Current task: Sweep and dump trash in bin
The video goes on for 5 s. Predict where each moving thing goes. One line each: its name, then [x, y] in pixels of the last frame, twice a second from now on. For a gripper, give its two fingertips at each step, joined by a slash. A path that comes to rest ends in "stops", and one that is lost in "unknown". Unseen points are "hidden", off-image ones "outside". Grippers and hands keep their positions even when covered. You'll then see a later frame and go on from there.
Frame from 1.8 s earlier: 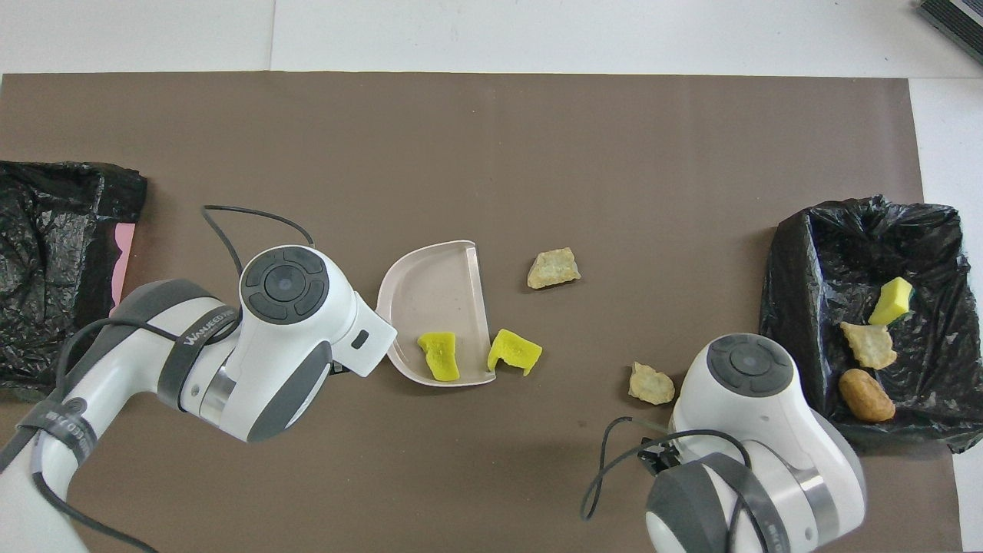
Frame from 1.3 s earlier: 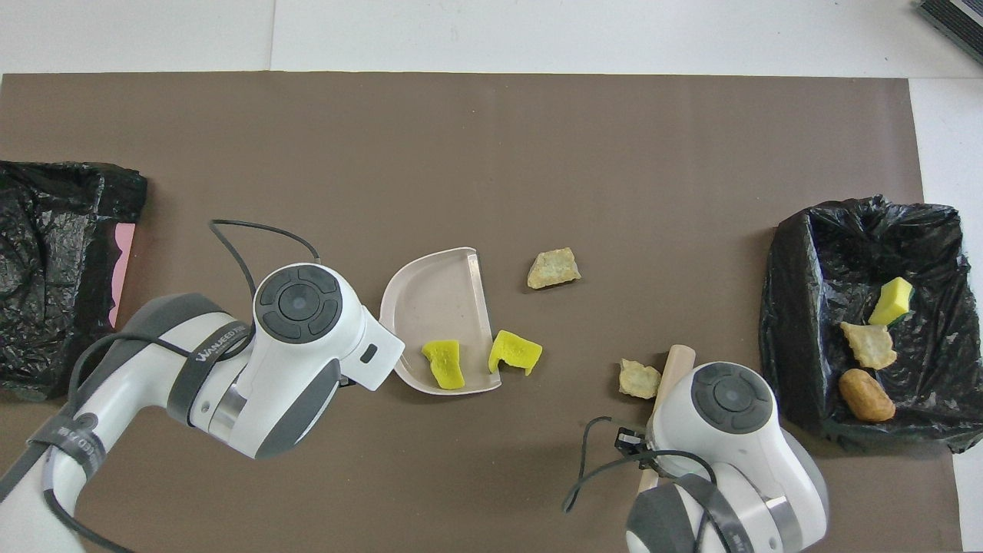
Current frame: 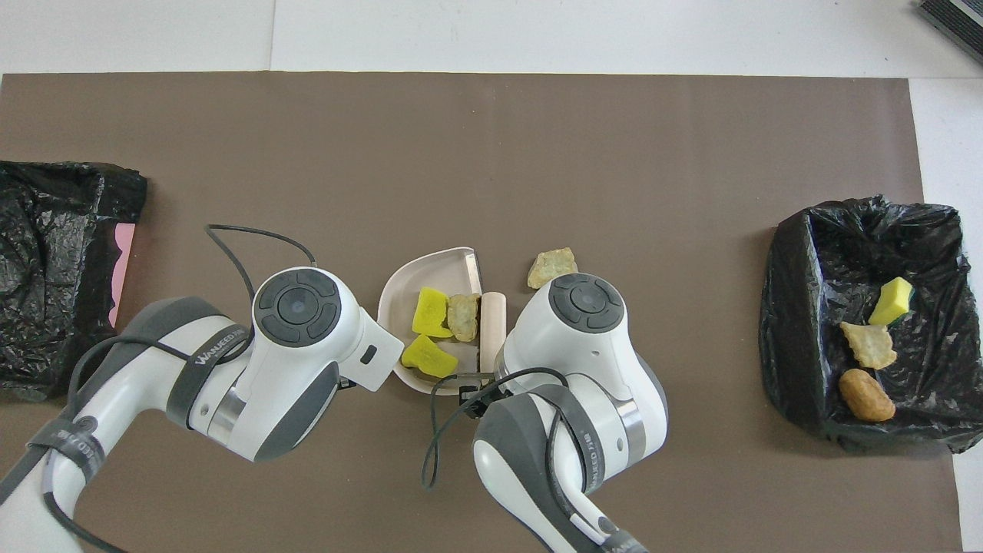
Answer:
beige dustpan: [422, 323] [419, 320] [421, 313] [422, 309] [422, 309] [418, 308] [389, 300] [320, 292] [162, 276] [5, 255] hidden
beige hand brush: [490, 387] [542, 348] [604, 315] [606, 313] [524, 351] [516, 350] [557, 336] [561, 343] [501, 392] [449, 437] [446, 442]
yellow sponge piece: [428, 356] [430, 352] [431, 345] [431, 341] [425, 340] [410, 340] [376, 330] [305, 322] [145, 313] hidden hidden
yellow sponge piece: [432, 312] [432, 307] [429, 301] [421, 294] [408, 288] [400, 286] [374, 275] [311, 264] [152, 243] hidden hidden
small tan bread piece: [462, 316] [467, 310] [464, 301] [459, 296] [448, 299] [435, 300] [408, 292] [345, 286] [189, 272] [20, 249] hidden
large tan bread piece: [553, 269] [553, 269] [553, 269] [528, 285] [471, 322] [447, 333] [418, 328] [352, 325] [198, 316] [34, 300] hidden
robot's left gripper: [345, 350]/[341, 331] [346, 350]/[340, 332] [347, 349]/[340, 331] [347, 349]/[340, 331] [347, 349]/[340, 332] [342, 346]/[335, 328] [317, 331]/[313, 312] [224, 310]/[222, 289] [37, 300]/[36, 276] outside outside
robot's right gripper: [503, 418]/[487, 418] [565, 373]/[549, 373] [657, 318]/[642, 321] [609, 332]/[595, 338] [529, 377]/[516, 384] [543, 362]/[529, 368] [594, 348]/[580, 352] [581, 367]/[566, 370] [513, 428]/[497, 429] [471, 470]/[455, 472] [461, 470]/[429, 472]

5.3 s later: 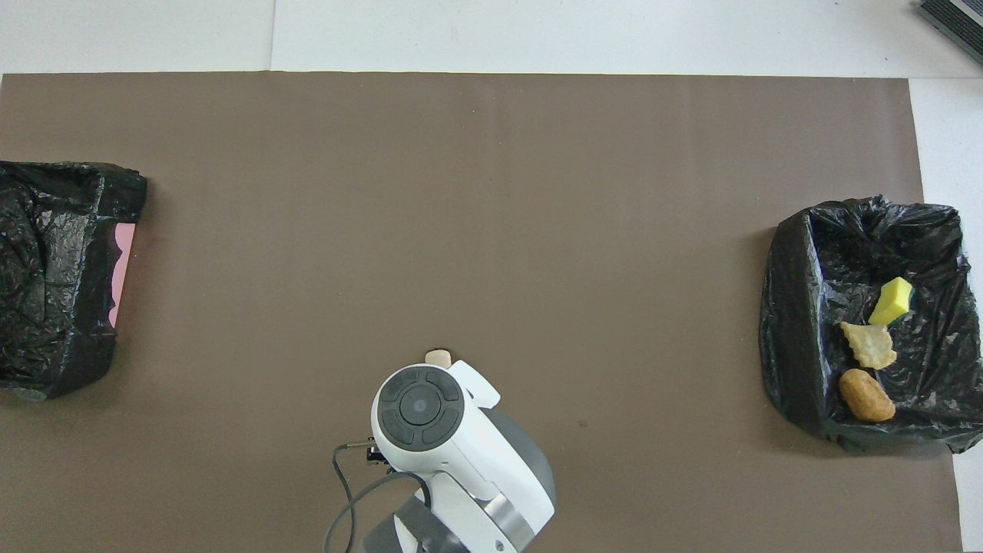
beige dustpan: hidden hidden hidden hidden [3, 283] [102, 258] [272, 215] [380, 204] [418, 200] [443, 197] [448, 200]
robot's left gripper: outside outside outside outside outside [56, 310]/[39, 293] [239, 286]/[218, 276] [379, 278]/[359, 275] [425, 257]/[406, 257] [455, 264]/[436, 264] [460, 254]/[417, 254]
robot's right gripper: [462, 454]/[401, 457] [497, 406]/[427, 409] [583, 344]/[507, 355] [733, 266]/[654, 281] [863, 234]/[780, 232] [941, 216]/[858, 203] outside/[918, 219] outside/[910, 250] outside/[898, 264] outside/[915, 263] outside/[916, 259]

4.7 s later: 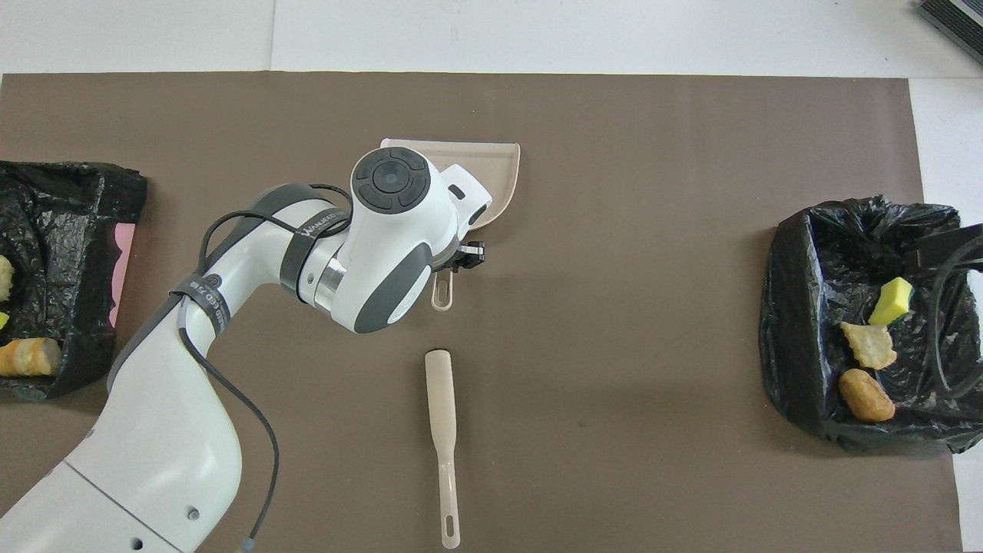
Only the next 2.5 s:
robot's left gripper: [455, 261]/[436, 261] [455, 243]/[397, 244] [335, 227]/[262, 220] [191, 242]/[101, 233] [124, 249]/[27, 241] [107, 248]/[10, 240]

